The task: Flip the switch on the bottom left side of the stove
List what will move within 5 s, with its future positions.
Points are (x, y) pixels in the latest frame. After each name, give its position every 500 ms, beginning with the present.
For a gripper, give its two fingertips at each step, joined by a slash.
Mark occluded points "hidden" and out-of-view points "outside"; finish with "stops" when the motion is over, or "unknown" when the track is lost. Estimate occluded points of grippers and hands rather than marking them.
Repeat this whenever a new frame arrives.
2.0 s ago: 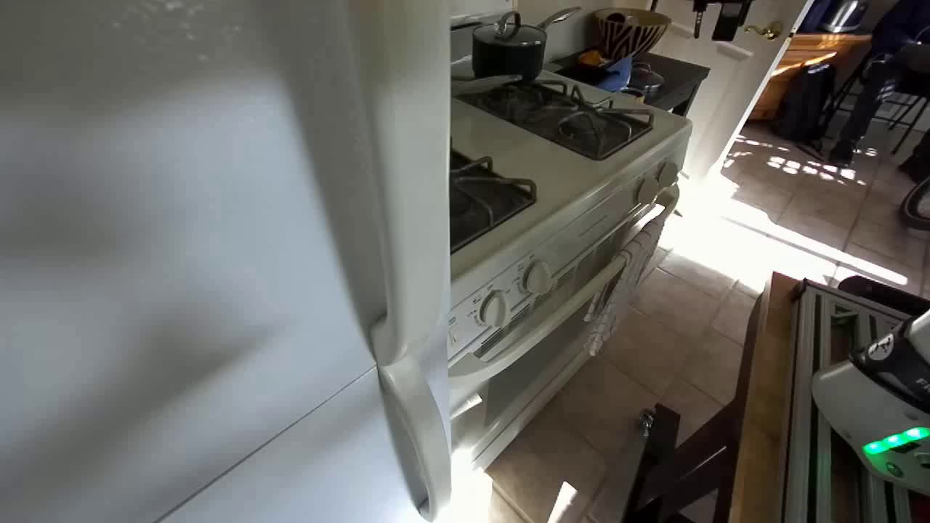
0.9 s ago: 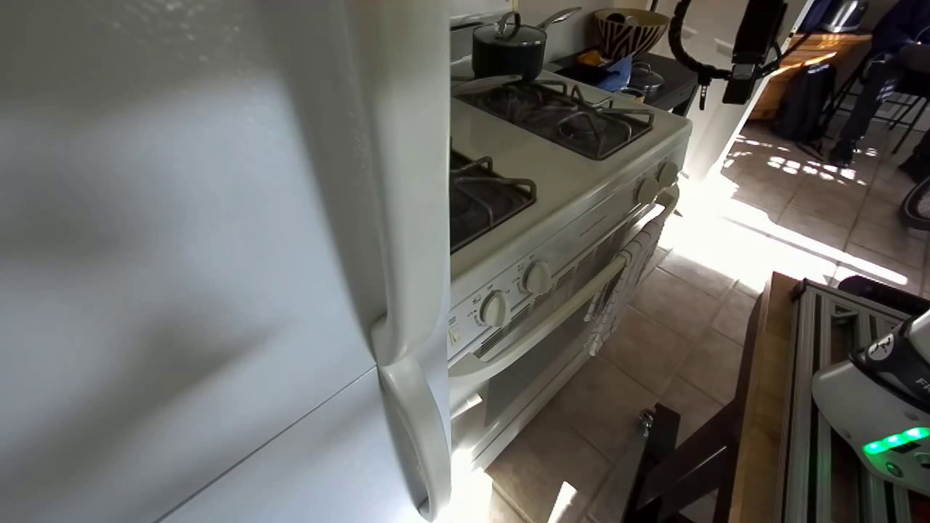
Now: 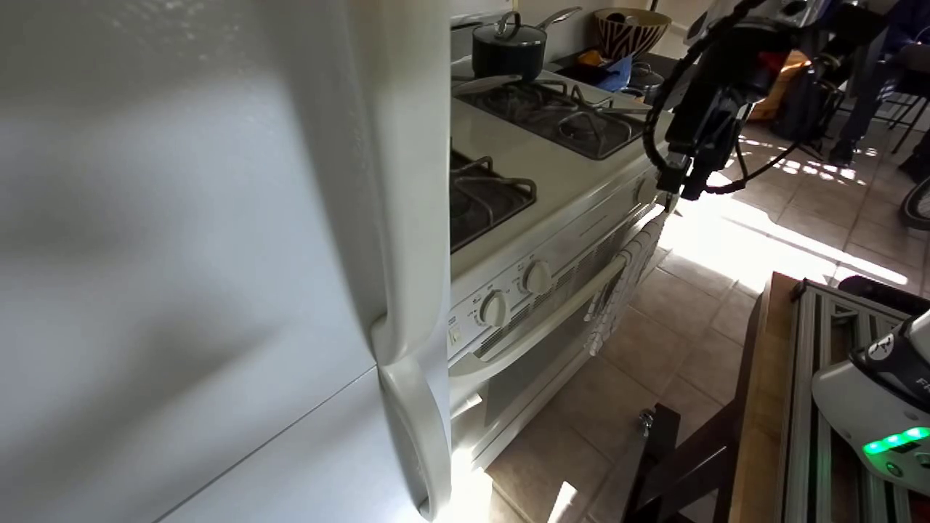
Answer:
gripper: (688, 201)/(668, 194) (688, 201)/(667, 194) (688, 201)/(667, 194) (670, 199)/(646, 191) (626, 226)/(596, 216) (598, 294)/(569, 292) (531, 307)/(520, 308) (511, 302)/(506, 302) (504, 303)/(503, 303) (485, 344)/(484, 344) (462, 345)/(462, 346)

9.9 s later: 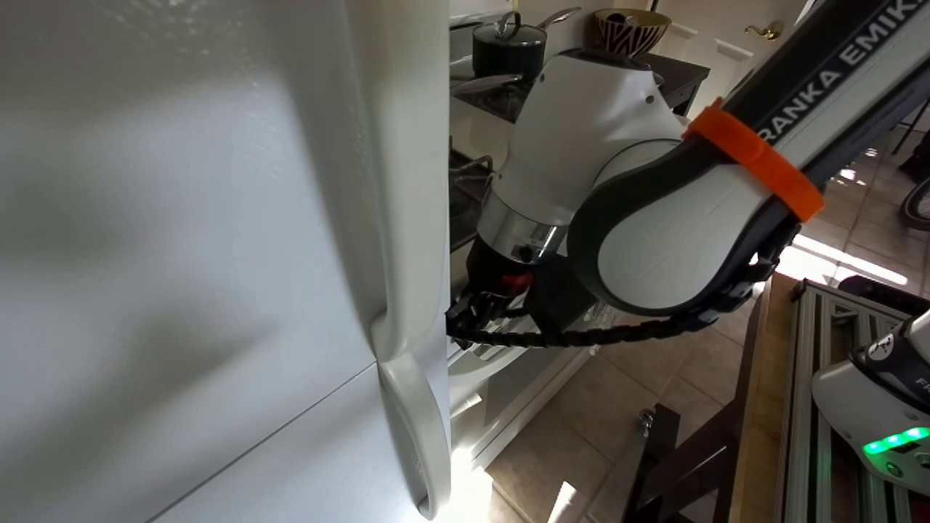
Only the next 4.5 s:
gripper: (463, 343)/(462, 343) (470, 338)/(470, 339) (481, 332)/(468, 341) (487, 317)/(465, 332) (489, 303)/(457, 326) (491, 289)/(446, 318) (505, 282)/(461, 310) (526, 269)/(485, 297) (541, 256)/(501, 283) (545, 254)/(505, 281)

